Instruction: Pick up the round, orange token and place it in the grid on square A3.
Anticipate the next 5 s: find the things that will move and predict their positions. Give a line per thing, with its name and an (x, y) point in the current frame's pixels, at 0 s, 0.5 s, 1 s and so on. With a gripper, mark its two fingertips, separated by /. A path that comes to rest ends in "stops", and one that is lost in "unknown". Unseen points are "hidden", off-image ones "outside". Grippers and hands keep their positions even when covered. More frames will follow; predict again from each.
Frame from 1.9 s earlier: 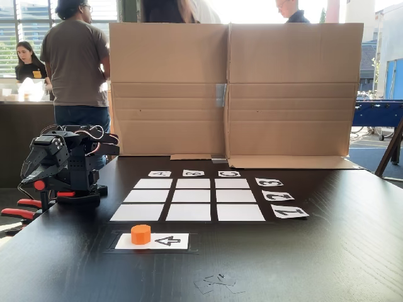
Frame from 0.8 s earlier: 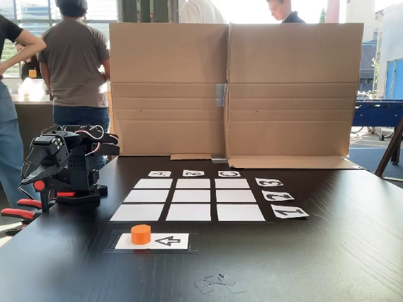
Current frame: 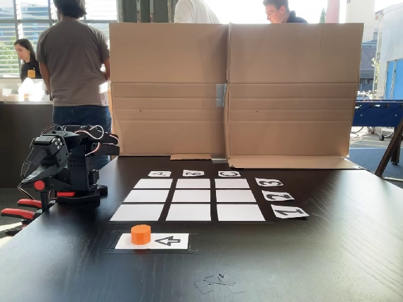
black robot gripper: (25, 178)/(22, 176) (25, 178)/(22, 176) (25, 178)/(22, 176) (25, 178)/(22, 176) (25, 178)/(19, 173) (35, 176)/(28, 153) (53, 172)/(45, 123) (68, 175)/(82, 121) (83, 177)/(118, 120) (103, 197)/(144, 141) (121, 219)/(166, 167)

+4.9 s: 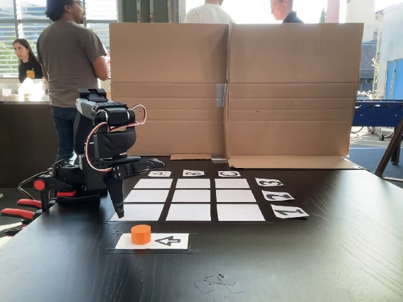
round orange token: (141, 235) (141, 235) (139, 232) (136, 230) (140, 215) (164, 169) (169, 154) (158, 169) (156, 179) stops
black robot gripper: (121, 218)/(164, 164) (123, 230)/(176, 184) (124, 233)/(166, 202) (124, 234)/(154, 220) (131, 222)/(150, 220) (158, 175)/(173, 171) (170, 159)/(174, 153) (160, 175)/(161, 170) (157, 185)/(158, 180) (162, 179)/(161, 171) (160, 107)/(171, 80)

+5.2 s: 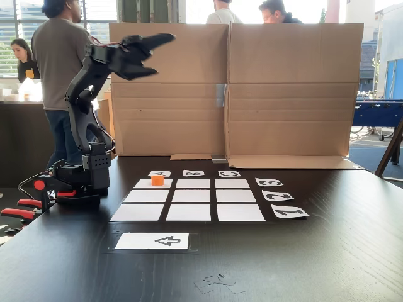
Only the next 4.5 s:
black robot gripper: (158, 72)/(176, 37) (11, 100)/(12, 92) (25, 179)/(22, 176) stops

